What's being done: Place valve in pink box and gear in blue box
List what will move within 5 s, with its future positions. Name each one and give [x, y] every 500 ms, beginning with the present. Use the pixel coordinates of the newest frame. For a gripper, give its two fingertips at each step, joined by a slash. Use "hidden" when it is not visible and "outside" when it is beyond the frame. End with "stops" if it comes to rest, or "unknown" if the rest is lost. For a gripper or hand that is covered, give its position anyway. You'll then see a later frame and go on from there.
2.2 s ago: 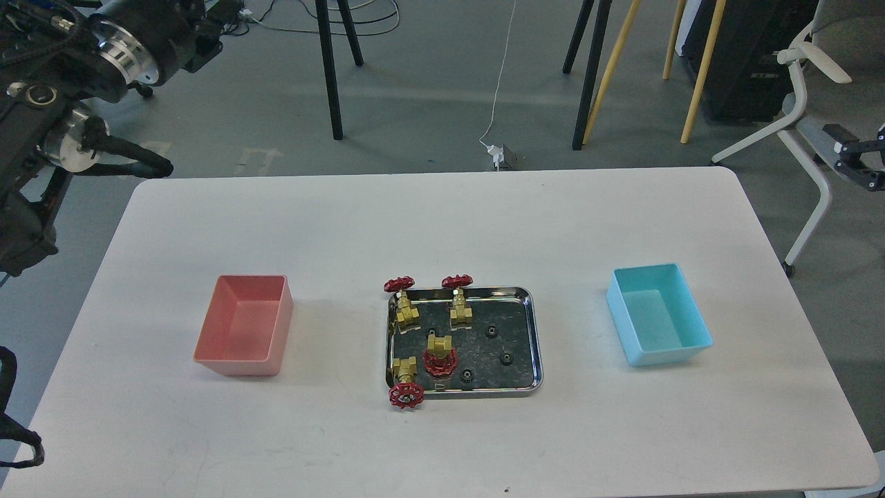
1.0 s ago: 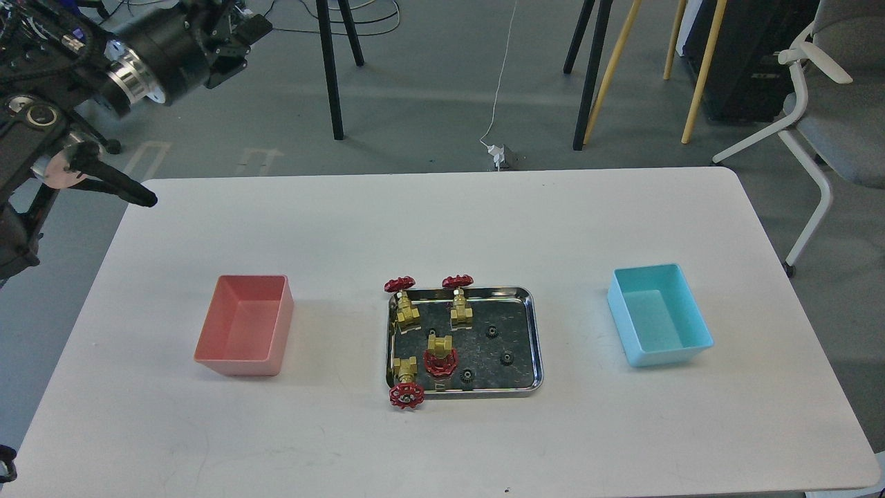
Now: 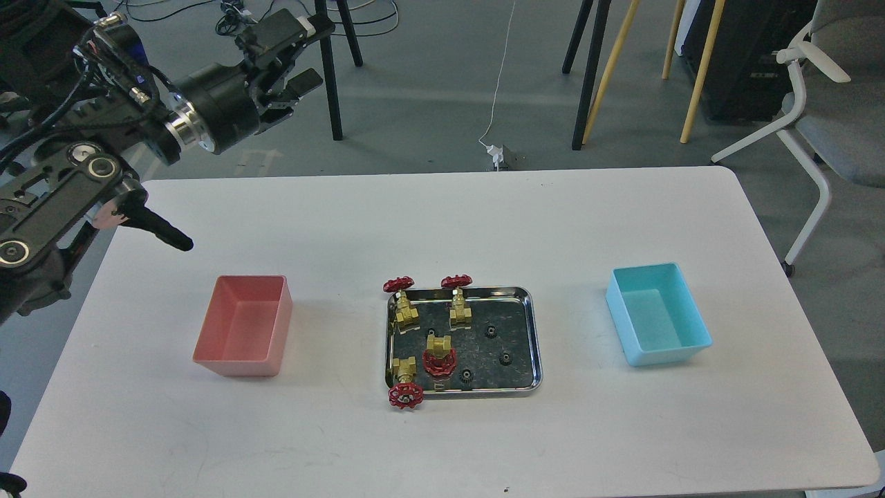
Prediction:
brass valve with red handwheel: [440, 356] [440, 356] [440, 356] [440, 356] [440, 356] [440, 356] [440, 356] [441, 354] [446, 338] [415, 288] [316, 253]
robot's left gripper: [326, 40]/[314, 89] [368, 100]/[338, 127] [477, 245]/[442, 217] [465, 333]/[441, 285] [468, 367]/[446, 319] [459, 367]/[438, 321] [446, 371]/[430, 331] [447, 351]/[438, 329] [440, 351]/[437, 343] [435, 281]/[430, 274] [292, 247]/[284, 242]

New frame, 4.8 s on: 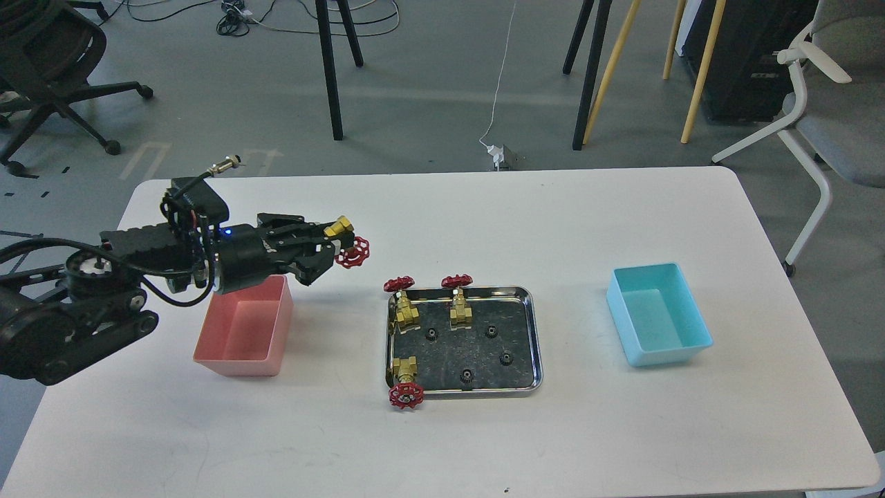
brass valve with red handwheel: [347, 242] [261, 272] [255, 297] [261, 315] stops
robot's left gripper: [345, 241]/[338, 235] [246, 276]/[238, 271] [241, 303]/[228, 297] [262, 264]/[222, 258] [128, 9]/[122, 57] outside outside outside outside outside outside
robot's right gripper: outside outside outside outside [852, 76]/[848, 128] [576, 191]/[611, 176] [516, 368]/[540, 325] [504, 364]/[530, 325] [497, 380]/[522, 339] [491, 380]/[512, 345] [490, 381]/[508, 347]

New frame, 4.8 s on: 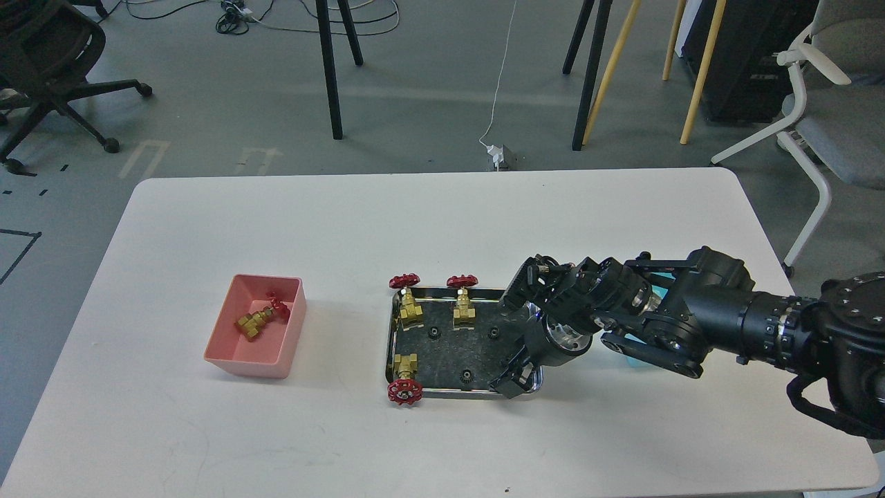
small black gear: [506, 362] hidden hidden hidden hidden hidden hidden hidden [516, 296] [609, 273] [663, 293]
robot's right gripper: [495, 385]/[514, 350] [479, 376]/[496, 341] [486, 386]/[499, 353] [492, 369]/[504, 342] [498, 368]/[508, 344] [498, 363]/[504, 346] [499, 362]/[505, 347] [497, 359]/[498, 354] [501, 273]/[503, 269] [664, 257]/[667, 254] [650, 286]/[654, 283]

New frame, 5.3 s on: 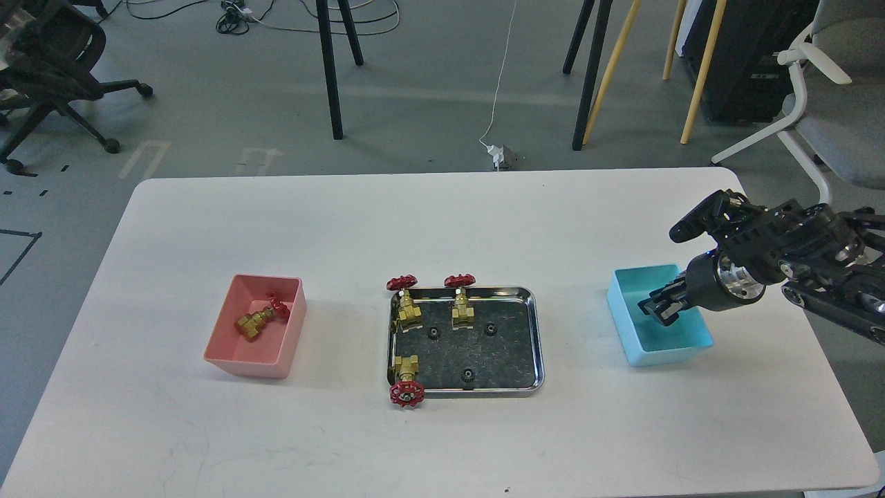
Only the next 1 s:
small black gear: [650, 310] [633, 320] [633, 320]
robot's right gripper: [641, 306]/[648, 299] [621, 304]/[649, 281] [618, 146]/[661, 138]

